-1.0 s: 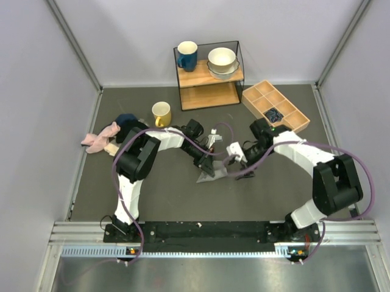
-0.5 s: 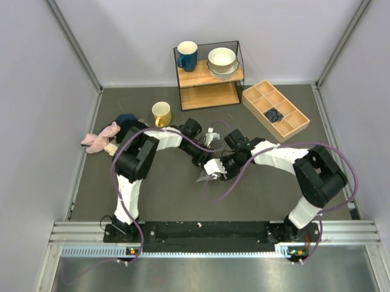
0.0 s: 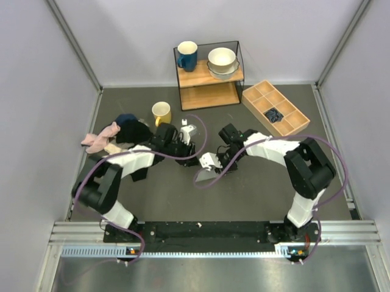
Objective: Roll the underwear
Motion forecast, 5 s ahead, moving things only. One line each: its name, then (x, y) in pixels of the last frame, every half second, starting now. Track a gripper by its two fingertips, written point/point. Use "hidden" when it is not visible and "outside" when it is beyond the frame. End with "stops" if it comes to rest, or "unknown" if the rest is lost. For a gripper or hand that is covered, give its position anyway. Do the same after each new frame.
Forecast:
grey underwear: (211, 173) (211, 173) (212, 173) (213, 172) (214, 172) (215, 170) (216, 170) (216, 170) (216, 170) (216, 170) (218, 166)
robot's left gripper: (196, 161)/(200, 164) (194, 169)/(198, 172) (206, 165)/(210, 171) (212, 170)/(214, 177) (212, 171)/(213, 173) (214, 170)/(215, 172) (214, 170)/(215, 171) (214, 169)/(215, 171) (214, 169)/(215, 171) (214, 169)/(215, 171) (205, 166)/(208, 171)
robot's right gripper: (221, 174)/(219, 172) (220, 175)/(219, 173) (222, 175)/(222, 173) (222, 174)/(222, 173) (223, 175)/(223, 173) (225, 171)/(226, 168) (223, 167)/(225, 163) (220, 168)/(221, 162) (219, 170)/(221, 163) (220, 173)/(221, 171) (221, 172)/(221, 171)

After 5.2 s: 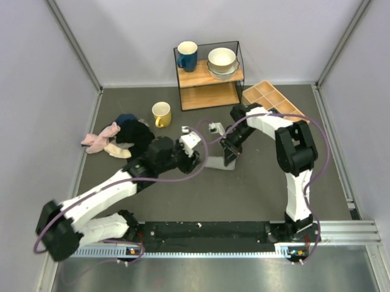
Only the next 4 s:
grey underwear: (219, 163) (259, 124) (289, 115) (290, 123) (284, 126) stops
robot's left gripper: (194, 152)/(201, 160) (169, 153)/(180, 165) (170, 159)/(179, 170) (170, 159)/(179, 170) (169, 159)/(178, 170) (169, 159)/(178, 170) (169, 159)/(178, 170) (157, 150)/(175, 161) (124, 137)/(147, 145)
robot's right gripper: (226, 165)/(226, 164) (271, 123)/(271, 122) (299, 118)/(299, 117) (301, 125)/(301, 124) (283, 128)/(283, 128) (279, 132)/(281, 129) (282, 123)/(288, 115) (293, 105)/(315, 96) (312, 104)/(340, 106)

